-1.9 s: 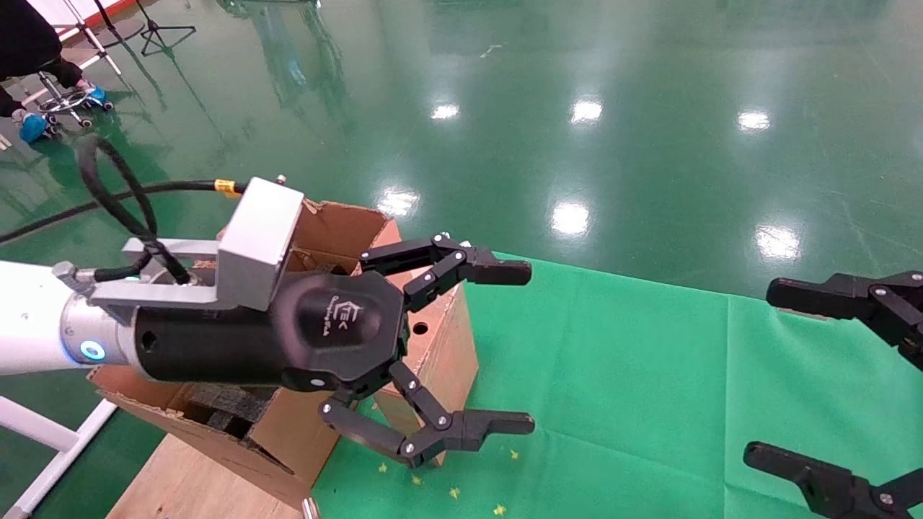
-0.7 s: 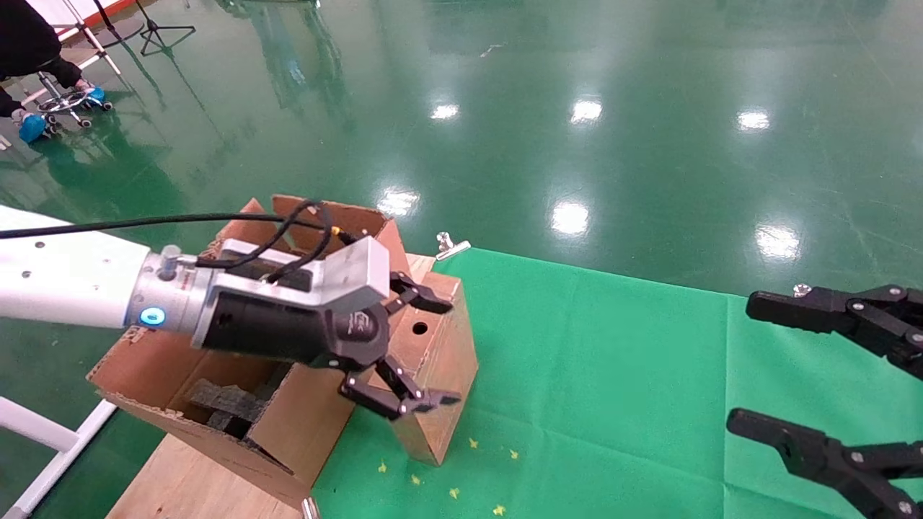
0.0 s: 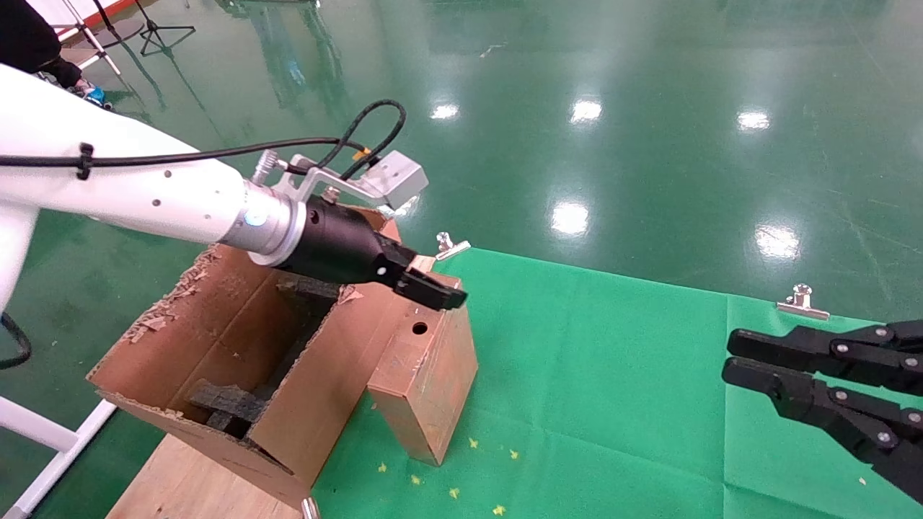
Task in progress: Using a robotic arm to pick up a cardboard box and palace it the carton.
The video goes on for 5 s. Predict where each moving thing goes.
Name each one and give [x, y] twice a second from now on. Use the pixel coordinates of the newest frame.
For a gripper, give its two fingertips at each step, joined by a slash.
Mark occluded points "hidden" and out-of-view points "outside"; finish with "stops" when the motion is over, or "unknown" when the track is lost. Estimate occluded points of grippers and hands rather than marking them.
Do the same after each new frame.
small cardboard box: [425, 369] [425, 369] [424, 369] [423, 369] [424, 359] [402, 285] [279, 176] [209, 281] [215, 308] [221, 330] [253, 353]
robot's left gripper: [449, 306]/[417, 264] [459, 323]/[421, 289] [461, 340]/[424, 304] [460, 339]/[426, 306] [457, 333]/[433, 309] [438, 235]/[425, 223] [298, 150]/[284, 139] [232, 231]/[219, 224] [225, 272]/[213, 264] [232, 299]/[220, 292] [233, 302]/[217, 293]
robot's right gripper: [869, 427]/[874, 378] [866, 407]/[868, 395] [867, 405]/[868, 397] [867, 415]/[870, 387] [878, 452]/[887, 362] [901, 490]/[912, 344] [913, 505]/outside stops

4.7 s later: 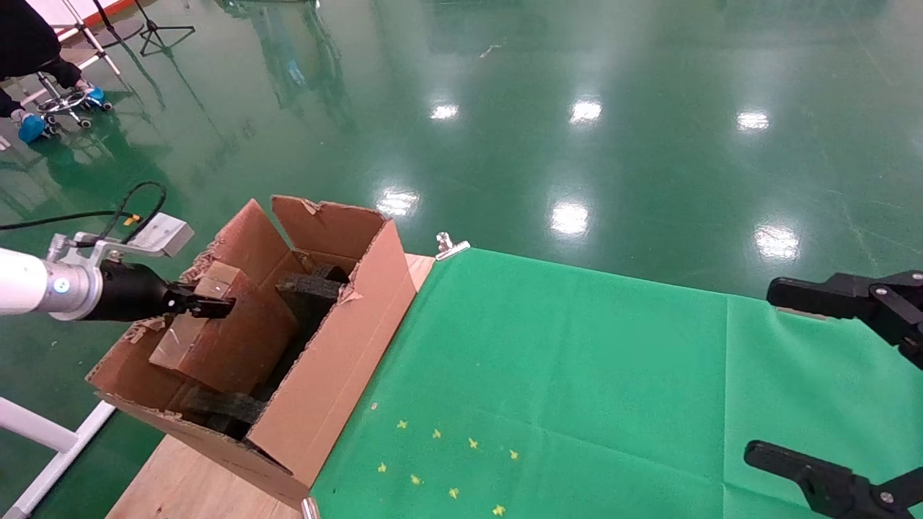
small cardboard box: [222, 330] [274, 368] stops
robot's left gripper: [232, 302]/[220, 295] [239, 293]/[219, 282] [279, 209]/[248, 187] [290, 190]/[256, 163] [339, 198]/[309, 163] [405, 226]/[382, 177] [469, 285]/[454, 212] [520, 391]/[518, 274] [528, 423]/[530, 291] [526, 413]/[526, 286] [525, 410]/[525, 285]

